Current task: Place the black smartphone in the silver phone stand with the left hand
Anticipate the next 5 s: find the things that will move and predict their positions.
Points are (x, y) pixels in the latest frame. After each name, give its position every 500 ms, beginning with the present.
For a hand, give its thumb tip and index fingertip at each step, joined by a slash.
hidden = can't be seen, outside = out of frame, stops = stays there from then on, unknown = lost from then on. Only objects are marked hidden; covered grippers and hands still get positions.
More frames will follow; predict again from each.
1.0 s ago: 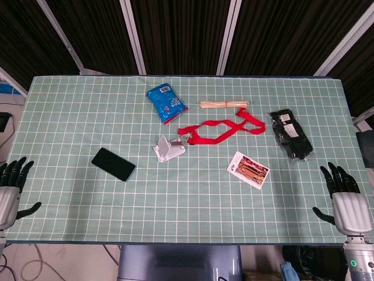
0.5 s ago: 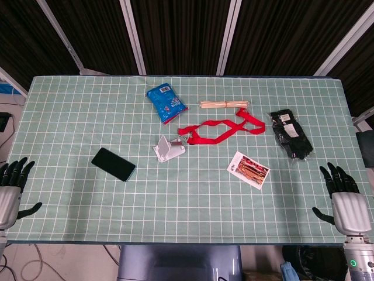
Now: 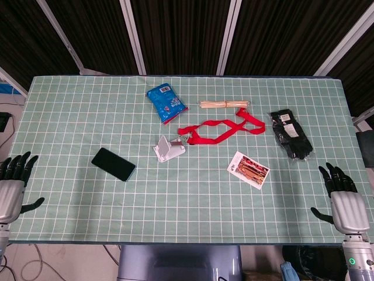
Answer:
black smartphone: (113, 164) (113, 164) (113, 164) (113, 164) (113, 164) (113, 165) (113, 165) (113, 165) (115, 161) (125, 149) (144, 139)
left hand: (44, 198)/(38, 156) (71, 181)/(81, 141) (86, 177)/(101, 145) (96, 177)/(113, 148) (105, 177)/(121, 151) (107, 178)/(123, 152) (108, 176)/(124, 153) (108, 175)/(124, 152) (110, 172)/(124, 148) (128, 161)/(131, 136) (149, 152)/(145, 130)

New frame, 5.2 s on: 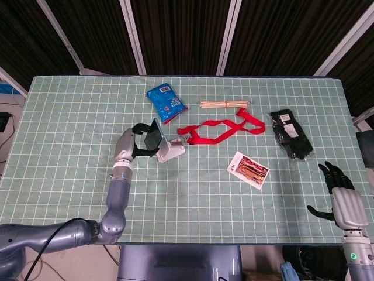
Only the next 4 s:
black smartphone: (154, 136) (161, 139) stops
left hand: (158, 149)/(152, 128) (166, 151)/(160, 132) (167, 153)/(162, 133) (167, 153)/(162, 133) (167, 153)/(162, 133) (166, 153)/(161, 133) (166, 155)/(162, 135) (162, 153)/(157, 131) (157, 156)/(148, 128)

